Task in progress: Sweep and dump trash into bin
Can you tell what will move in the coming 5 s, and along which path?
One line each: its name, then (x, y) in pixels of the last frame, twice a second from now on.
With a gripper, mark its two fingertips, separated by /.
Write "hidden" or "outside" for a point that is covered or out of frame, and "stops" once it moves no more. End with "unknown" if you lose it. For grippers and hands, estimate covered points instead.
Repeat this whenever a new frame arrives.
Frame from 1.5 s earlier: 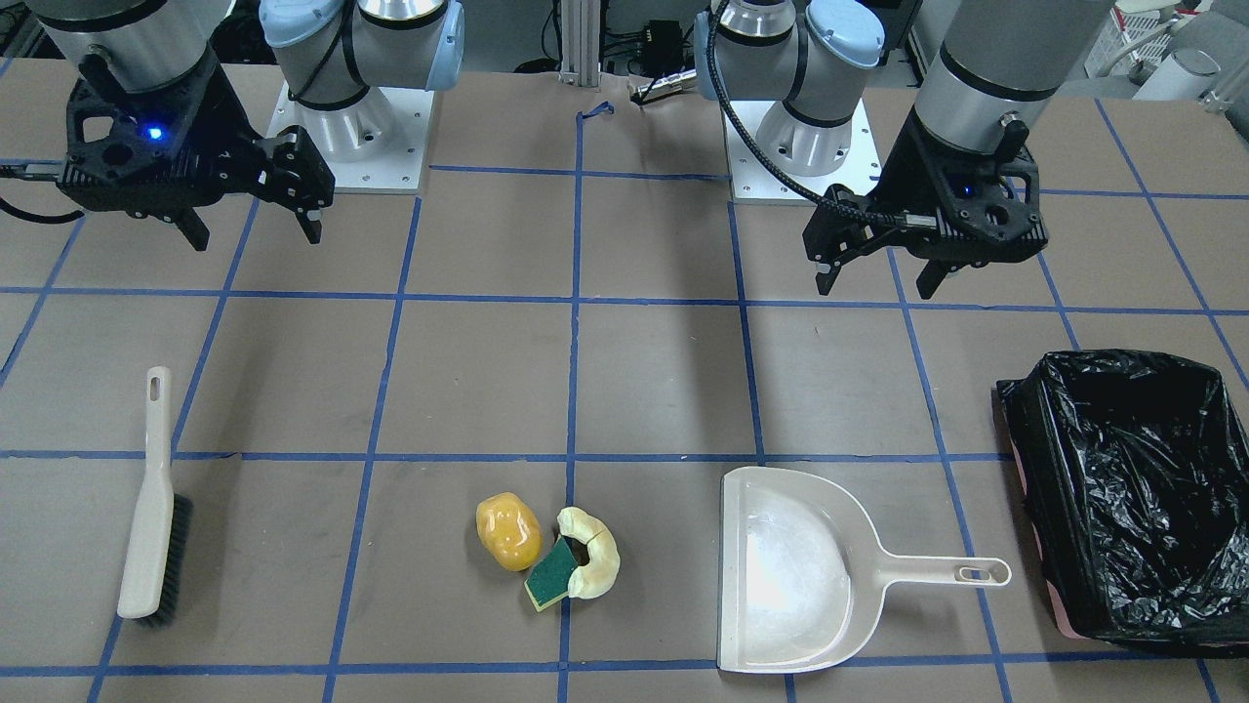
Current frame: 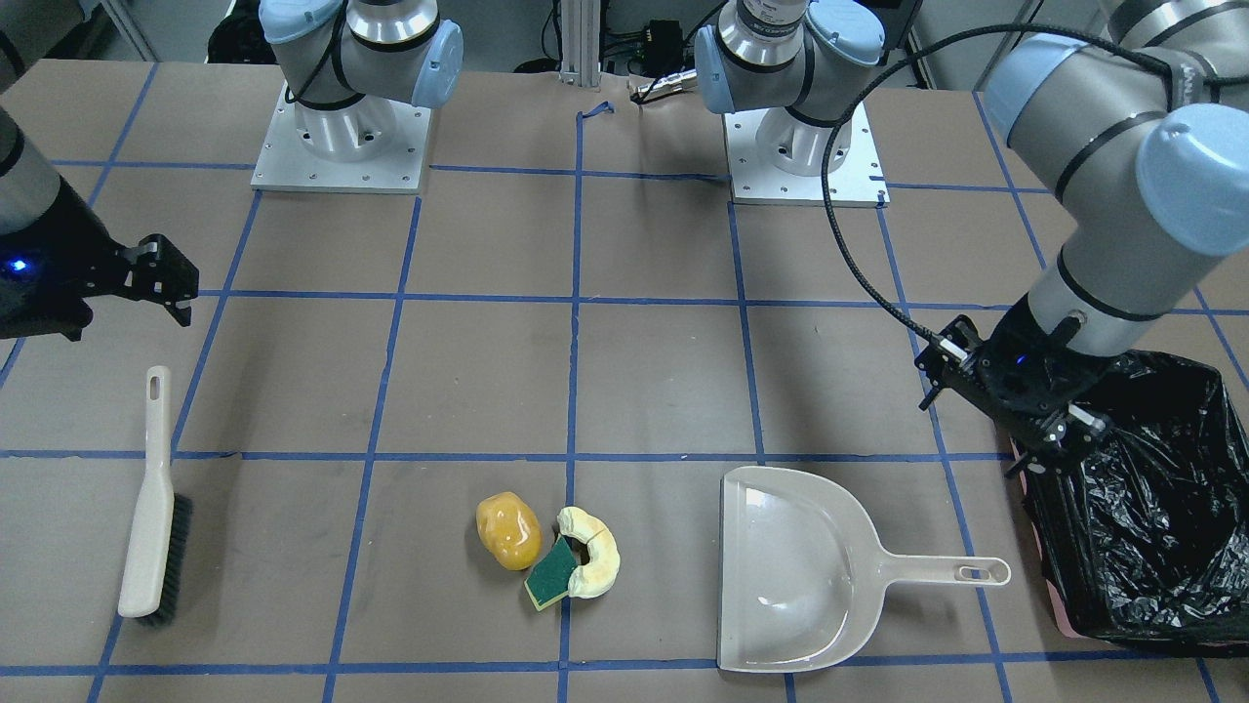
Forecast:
white hand brush with black bristles: (150, 510) (150, 510) (150, 510) (150, 510) (150, 510) (150, 510) (150, 510) (148, 511) (142, 513) (144, 516) (219, 516)
robot's left gripper: (1002, 469)/(924, 408) (989, 563)/(942, 481) (978, 608)/(955, 523) (972, 618)/(954, 534) (987, 614)/(968, 535) (982, 610)/(963, 538) (965, 605)/(949, 542) (960, 598)/(945, 542) (945, 591)/(933, 546) (940, 585)/(931, 551) (940, 581)/(932, 552)
robot's right gripper: (187, 321)/(86, 333) (155, 358)/(62, 384) (166, 400)/(80, 424) (184, 417)/(104, 431) (196, 419)/(128, 431) (189, 422)/(140, 431) (187, 424)/(145, 430) (187, 423)/(150, 429) (176, 425)/(154, 428) (169, 428)/(147, 430) (209, 433)/(187, 434)

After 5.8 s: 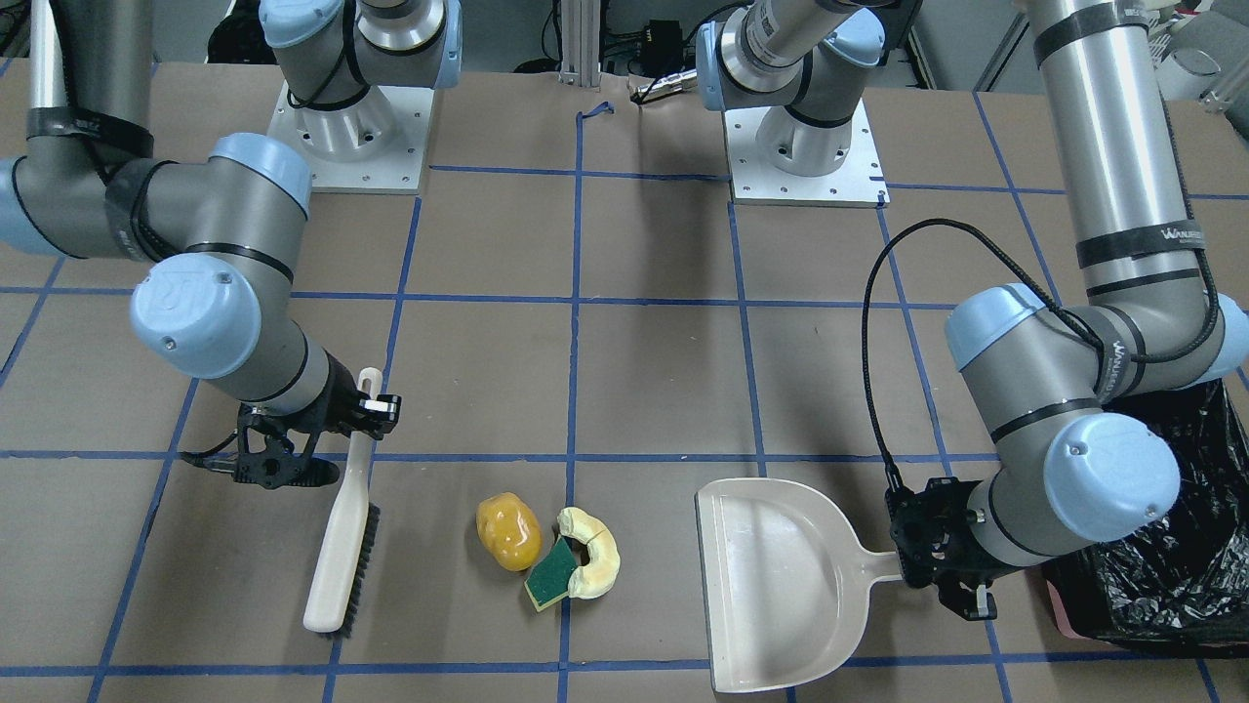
white hand brush with black bristles: (345, 517) (397, 503) (449, 489) (488, 500) (523, 517) (564, 532) (609, 543) (653, 547) (696, 550) (709, 547) (721, 543)
yellow-brown potato: (507, 529) (509, 529) (511, 529) (536, 536) (569, 545) (608, 552) (654, 558) (697, 546) (740, 532) (750, 539) (757, 548)
green and yellow sponge: (552, 576) (552, 576) (552, 576) (573, 583) (599, 592) (634, 600) (676, 608) (702, 601) (726, 592) (736, 598) (745, 604)
pale curved pastry piece: (593, 551) (593, 551) (593, 551) (613, 557) (638, 565) (674, 573) (719, 581) (747, 585) (773, 589) (785, 589) (796, 587)
robot's right gripper: (383, 430)/(362, 429) (453, 416)/(433, 414) (488, 409)/(468, 407) (514, 417)/(494, 415) (552, 437)/(532, 435) (589, 445)/(569, 443) (634, 456)/(615, 454) (682, 462)/(662, 460) (718, 465)/(698, 463) (753, 466)/(733, 463) (781, 459)/(760, 456)

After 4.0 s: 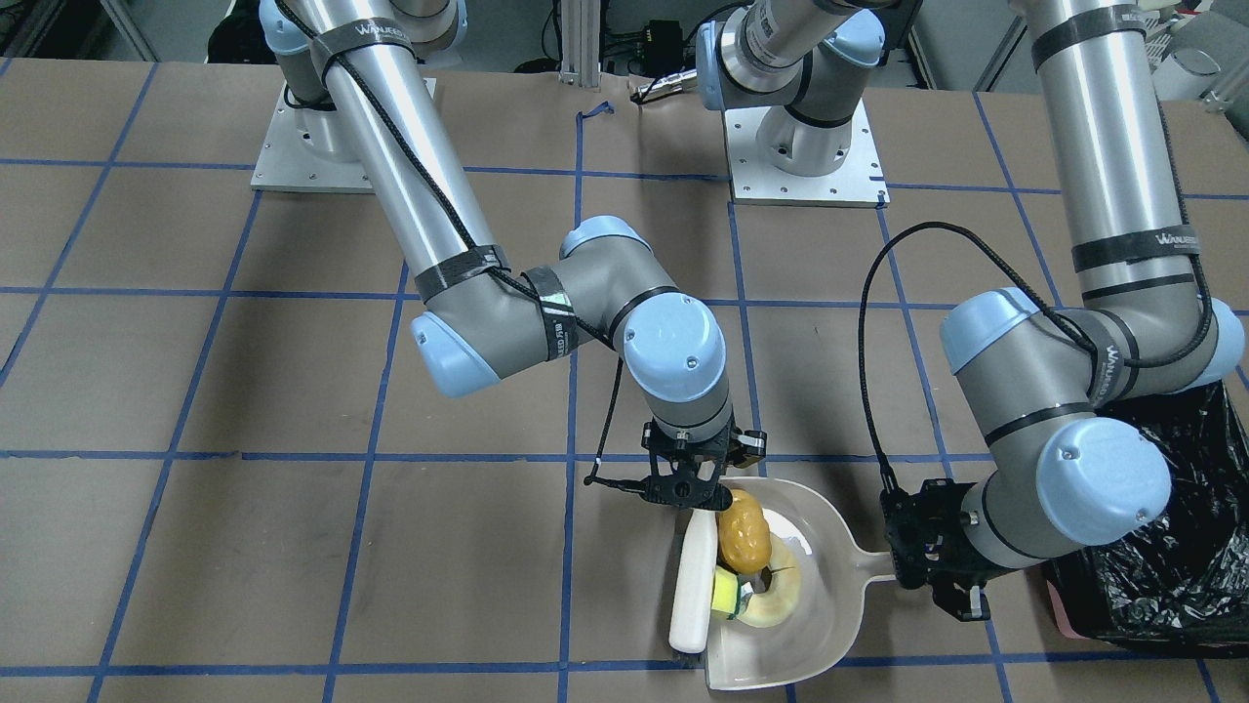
white hand brush with black bristles: (699, 551) (710, 547) (722, 543) (733, 539) (596, 550) (449, 561) (344, 553) (258, 538) (171, 523) (137, 519) (131, 521)
white plastic dustpan: (792, 582) (790, 581) (789, 579) (787, 578) (789, 580) (792, 581) (867, 563) (973, 536) (1079, 509) (1134, 484) (1160, 460)
yellow-brown potato: (744, 531) (751, 540) (758, 549) (765, 558) (767, 554) (770, 550) (847, 527) (954, 495) (1061, 464) (1121, 439) (1156, 416)
green and yellow sponge: (728, 592) (737, 598) (746, 604) (755, 611) (759, 610) (762, 610) (844, 588) (957, 558) (1071, 528) (1132, 502) (1166, 478)
pale curved pastry piece: (775, 590) (786, 588) (796, 587) (807, 586) (813, 588) (818, 591) (897, 570) (1005, 539) (1113, 509) hidden hidden
robot's left gripper: (916, 579)/(909, 550) (914, 579)/(907, 550) (912, 578)/(906, 549) (910, 575)/(903, 546) (909, 575)/(903, 546) (916, 576)/(908, 547) (966, 559)/(954, 530) (1068, 522)/(1050, 492) (1197, 464)/(1175, 436) outside outside
robot's right gripper: (720, 465)/(700, 463) (755, 465)/(735, 463) (781, 458)/(760, 456) (769, 444)/(747, 441) (707, 442)/(685, 437) (519, 461)/(497, 456) (317, 470)/(293, 467) (199, 453)/(176, 451) (190, 435)/(167, 434) (165, 422)/(144, 421) (162, 426)/(139, 427)

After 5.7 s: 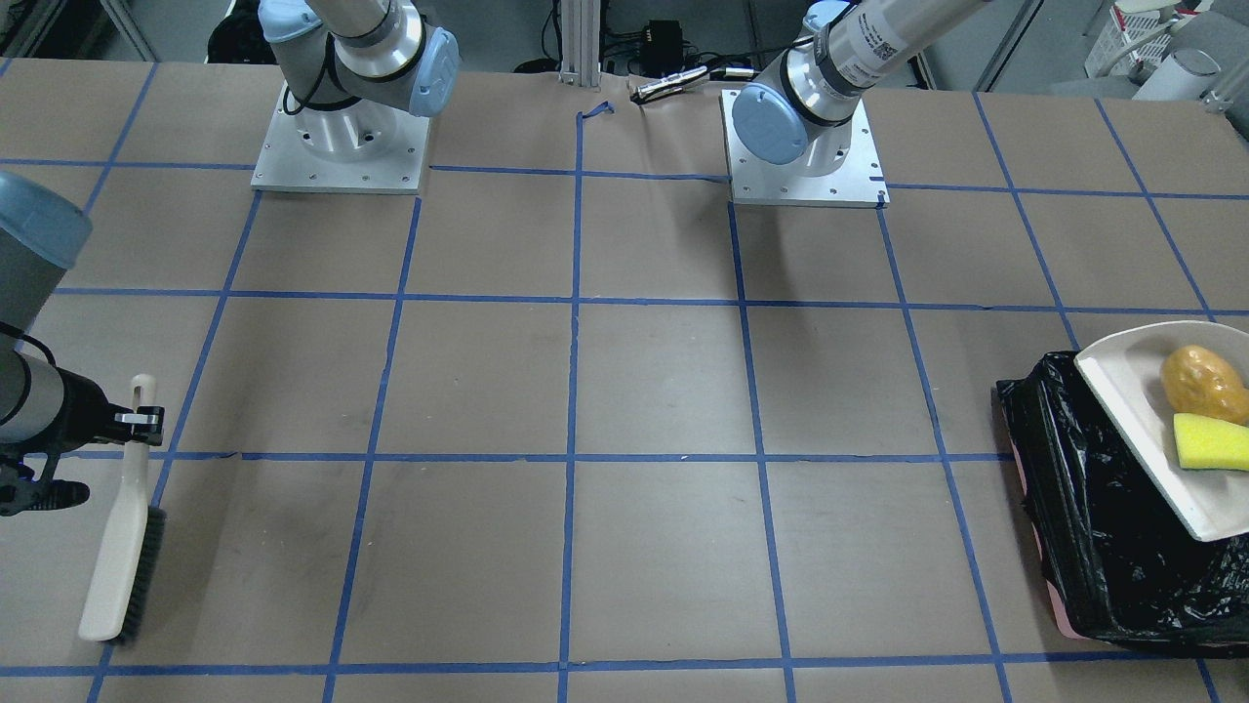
white hand brush with black bristles: (123, 523) (129, 525) (135, 522) (141, 517) (147, 512) stops
white plastic dustpan: (1198, 426) (1196, 409) (1195, 400) (1195, 396) (1196, 392) (1198, 390) (1201, 389) (1204, 387) (1196, 395) (1169, 414) (1063, 450)
yellow-brown potato: (1206, 385) (1192, 369) (1185, 362) (1183, 359) (1182, 357) (1168, 375) (1144, 411) (1121, 446) (1108, 465) hidden hidden
green and yellow sponge: (1214, 443) (1204, 428) (1196, 420) (1190, 417) (1184, 413) hidden hidden hidden hidden hidden hidden
pale curved pastry piece: hidden (1243, 404) (1241, 404) (1238, 403) (1235, 403) (1210, 424) (1167, 463) (1125, 503) (1107, 530) (1114, 543) (1114, 543)
robot's right gripper: (159, 437)/(137, 437) (164, 437)/(142, 437) (166, 437)/(144, 438) (171, 437)/(141, 438) (177, 437)/(123, 438) (147, 435)/(59, 434) (101, 366)/(0, 354) (214, 311)/(107, 303) (290, 271)/(189, 271) (325, 260)/(225, 264) (324, 261)/(223, 264)

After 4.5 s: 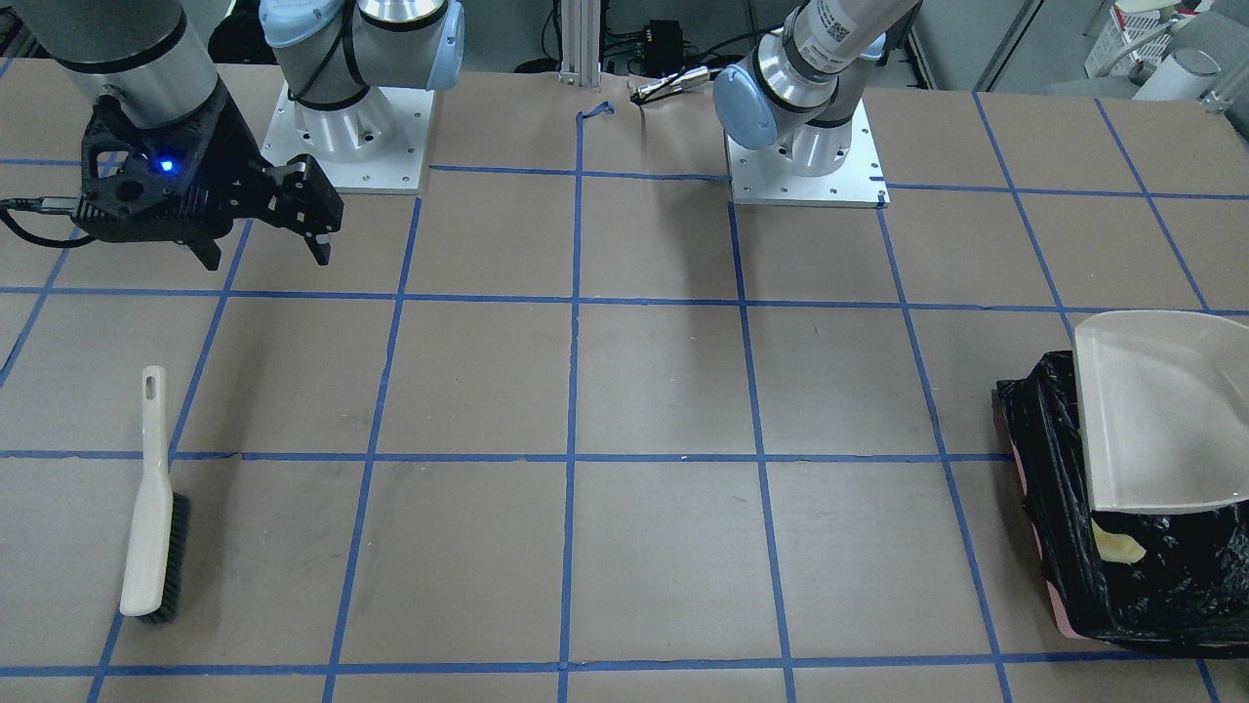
white plastic dustpan: (1179, 410) (1073, 447) (967, 483) (890, 515) (842, 541) (795, 568) stops
robot's left gripper: outside outside (1133, 510)/(1123, 478) (1021, 553)/(1015, 521) (936, 580)/(932, 550) (922, 588)/(919, 558) (924, 589)/(920, 559) (921, 589)/(917, 554) (937, 585)/(927, 522) (936, 533)/(905, 468) (927, 416)/(859, 364)

